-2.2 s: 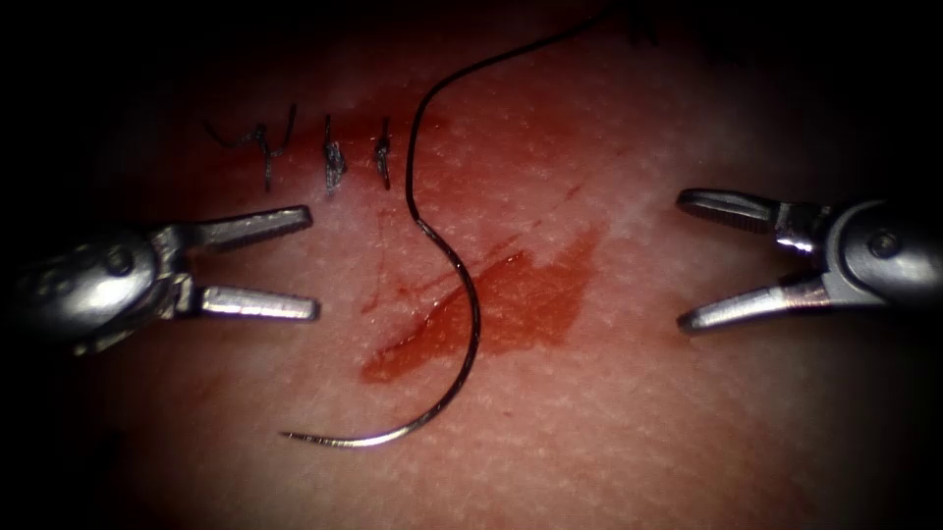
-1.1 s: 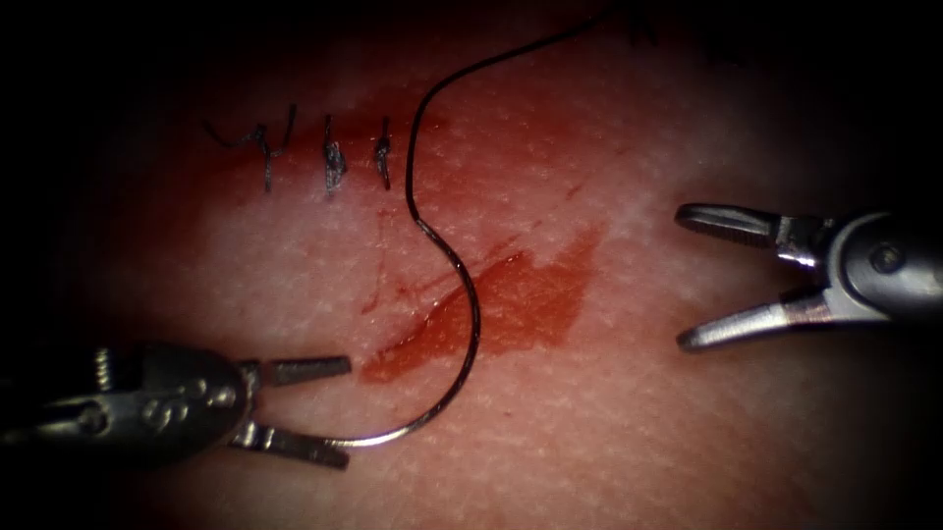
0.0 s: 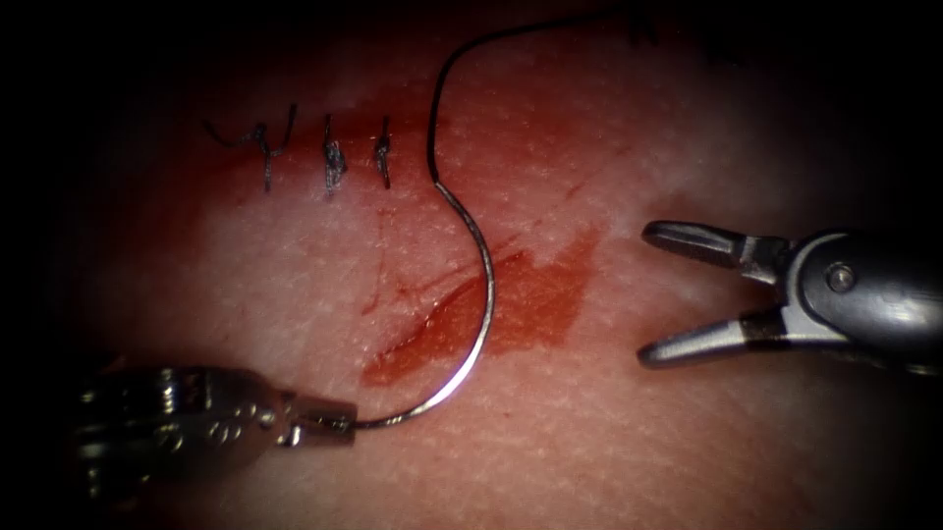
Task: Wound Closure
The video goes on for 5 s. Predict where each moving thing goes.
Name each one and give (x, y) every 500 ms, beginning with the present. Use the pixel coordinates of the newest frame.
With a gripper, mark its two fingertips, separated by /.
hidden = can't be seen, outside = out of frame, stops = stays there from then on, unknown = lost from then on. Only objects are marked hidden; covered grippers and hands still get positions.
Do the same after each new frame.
curved suture needle: (458, 337) (516, 299) (541, 283) (543, 280) (544, 280) (539, 287) (527, 297) (514, 299) (510, 308) (513, 327) (508, 323)
black suture thread: (474, 49) (504, 42) (517, 39) (520, 38) (529, 38) (566, 42) (592, 66) (602, 84) (611, 92) (622, 103) (578, 94)
left gripper: (355, 414)/(352, 434) (400, 378)/(396, 401) (421, 364)/(416, 388) (424, 365)/(420, 390) (427, 351)/(431, 402) (427, 283)/(471, 456) (459, 252)/(512, 438) (499, 266)/(533, 418) (516, 290)/(534, 388) (525, 311)/(530, 333) (522, 300)/(527, 318)
right gripper: (644, 233)/(639, 356) (631, 199)/(608, 293) (605, 187)/(577, 255) (570, 188)/(546, 233) (542, 186)/(522, 212) (539, 166)/(527, 197) (524, 160)/(517, 201) (507, 162)/(504, 208) (499, 172)/(496, 219) (492, 190)/(491, 237) (481, 162)/(479, 261)

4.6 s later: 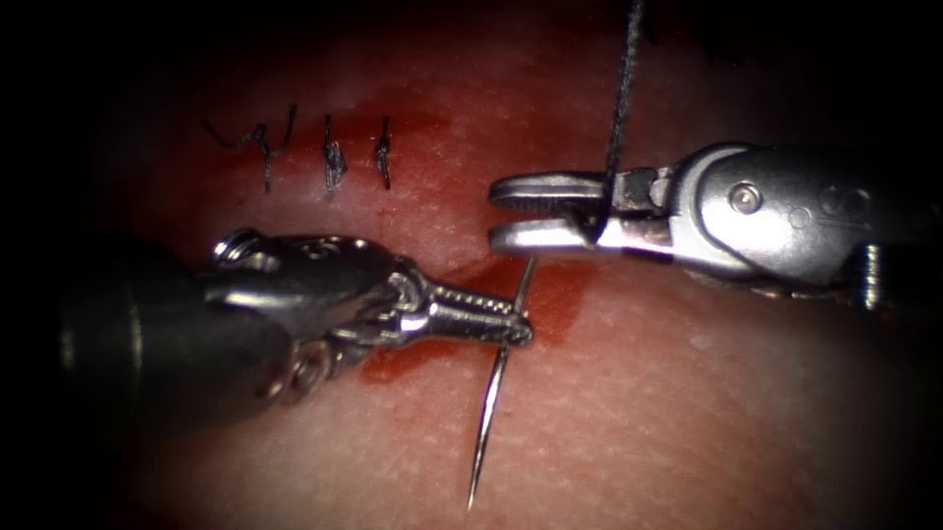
curved suture needle: (513, 330) (507, 321) (505, 336) (480, 308) (455, 280) (422, 236) (390, 211) (372, 197) (362, 209) (369, 239) (388, 268)
black suture thread: (622, 103) (567, 91) (569, 103) (525, 92) (480, 81) (411, 77) (396, 69) (385, 71) (386, 86) (404, 111) (429, 123)
left gripper: (526, 312)/(530, 334) (522, 297)/(526, 314) (523, 312)/(526, 330) (449, 314)/(473, 412) (374, 317)/(420, 495) (398, 379)/(426, 482) (479, 387)/(490, 429) (491, 392)/(500, 426) (484, 406)/(492, 438) (467, 412)/(475, 444) (460, 402)/(468, 438)
right gripper: (491, 190)/(489, 238) (479, 155)/(476, 266) (464, 147)/(458, 268) (433, 142)/(428, 224) (402, 137)/(398, 180) (342, 123)/(348, 164) (306, 105)/(317, 144) (289, 99)/(299, 137) (277, 125)/(288, 161) (286, 177)/(299, 211) (308, 216)/(322, 249)

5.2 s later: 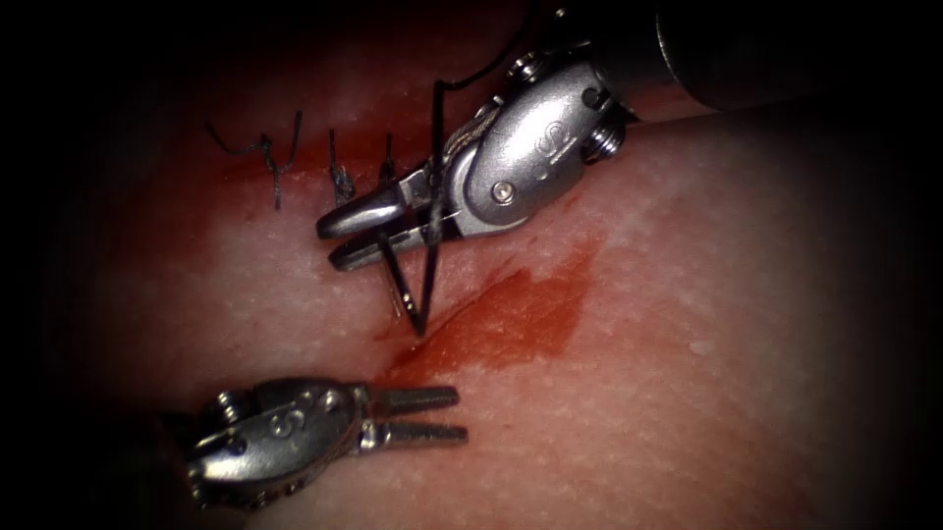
curved suture needle: (398, 280) (377, 257) (359, 248) (342, 249) (336, 247) (345, 270) (377, 333) (396, 331) (402, 317) (401, 297) (392, 291)
black suture thread: (441, 125) (382, 78) (320, 63) (256, 69) (221, 71) (211, 80) (199, 100) (243, 97) (243, 68) (228, 65) (227, 71)
left gripper: (458, 396)/(467, 434) (481, 397)/(491, 433) (478, 401)/(488, 436) (458, 407)/(467, 442) (443, 413)/(450, 448) (419, 423)/(427, 456) (386, 433)/(393, 467) stops
right gripper: (318, 230)/(333, 262) (298, 203)/(312, 237) (276, 199)/(289, 232) (252, 209)/(264, 241) (249, 215)/(258, 247) (258, 240)/(269, 273) (271, 287)/(287, 318) (327, 305)/(332, 327) (323, 271)/(333, 294) (317, 244)/(327, 269) (315, 238)/(322, 262)

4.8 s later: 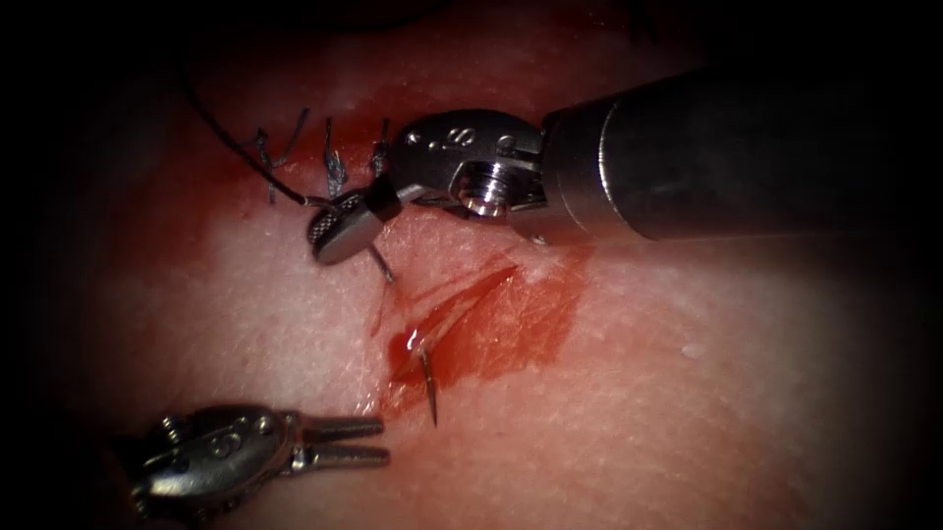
curved suture needle: (393, 290) (389, 293) (408, 336) (410, 334) (407, 318) (406, 314) (427, 347) (483, 426) (507, 428) (454, 271) (444, 207)
black suture thread: (221, 65) (236, 81) (271, 92) (255, 91) (236, 88) (238, 88) (256, 103) (313, 159) (373, 218) (372, 192) (376, 166)
left gripper: (383, 425)/(389, 458) (383, 434)/(390, 465) (386, 434)/(396, 475) (395, 425)/(416, 495) (420, 397)/(448, 477) (442, 383)/(461, 428) (469, 411)/(483, 438) (489, 439)/(504, 468) outside (496, 361)/(509, 400) (495, 291)/(508, 328)
right gripper: (309, 234)/(318, 261) (323, 244)/(327, 265) (351, 271)/(360, 294) (401, 226)/(416, 256) (422, 202)/(440, 235) (419, 208)/(428, 229) (432, 193)/(438, 220) (450, 194)/(459, 237) (489, 218)/(497, 251) (538, 213)/(550, 253) (535, 205)/(557, 271)

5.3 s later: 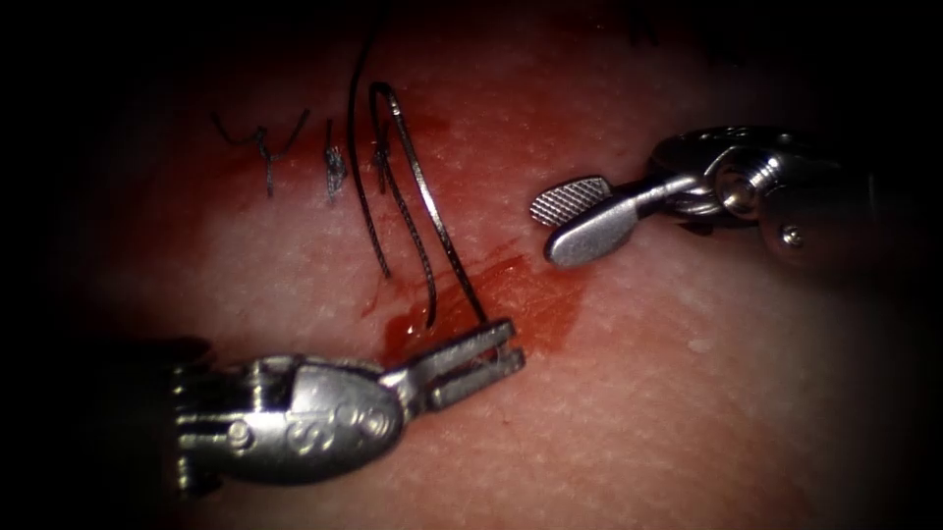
curved suture needle: (452, 249) (481, 270) (489, 278) (482, 270) (452, 278) (439, 283) (448, 277) (443, 265) (420, 244) (371, 216) (397, 225)
black suture thread: (383, 177) (390, 180) (390, 181) (387, 183) (381, 188) (376, 193) (373, 196) (369, 198) (362, 199) (351, 199) (354, 207)
left gripper: (513, 327)/(523, 358) (545, 354)/(554, 384) (552, 364)/(562, 395) (486, 355)/(527, 458) (415, 359)/(443, 430) (406, 359)/(412, 375) (423, 347)/(427, 361) (428, 341)/(431, 354) (415, 344)/(417, 358) (418, 322)/(420, 377) (412, 336)/(412, 385)
right gripper: (530, 212)/(548, 259) (474, 219)/(484, 257) (437, 230)/(438, 253) (417, 212)/(418, 230) (378, 190)/(382, 214) (361, 179)/(365, 208) (367, 167)/(373, 202) (360, 155)/(366, 193) (332, 143)/(337, 178) (315, 109)/(315, 149) (336, 114)/(337, 155)

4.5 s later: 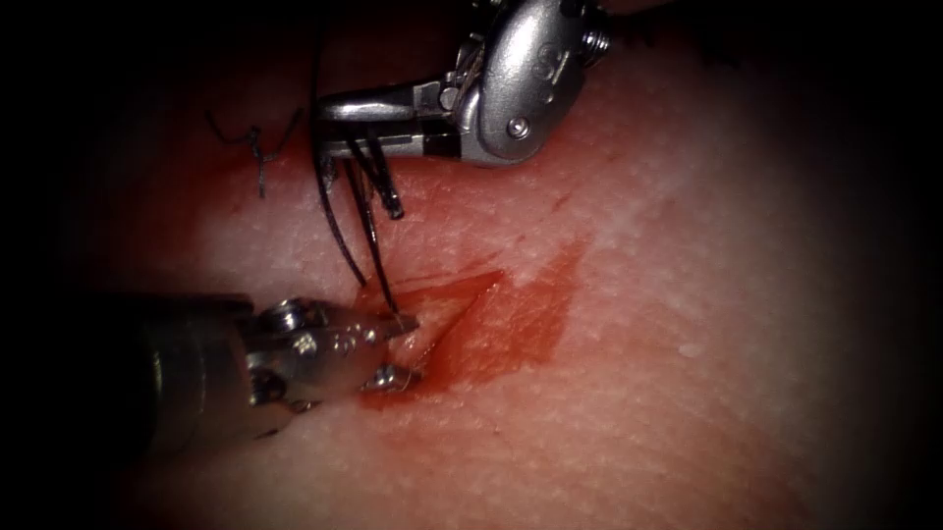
curved suture needle: (371, 216) (397, 225) (417, 235) (408, 245) (414, 261) (413, 275) (407, 293) (414, 302) (410, 301) (401, 301) (404, 291)
black suture thread: (351, 199) (354, 207) (357, 215) (357, 220) (361, 236) (358, 246) (355, 253) (371, 250) (371, 246) (368, 241) (367, 236)
left gripper: (418, 322)/(420, 377) (412, 336)/(412, 385) (406, 346)/(405, 392) (403, 346)/(401, 393) (398, 344)/(398, 393) (390, 342)/(392, 395) (386, 342)/(390, 396) (343, 361)/(370, 437) (385, 418)/(412, 492) (483, 467)/(509, 528) (492, 462)/(513, 520)
right gripper: (315, 109)/(315, 149) (336, 114)/(337, 155) (351, 122)/(354, 164) (343, 140)/(348, 181) (358, 165)/(361, 203) (359, 181)/(361, 219) (359, 205)/(359, 240) (361, 213)/(362, 252) (346, 222)/(350, 257) (327, 235)/(337, 271) (329, 222)/(339, 258)

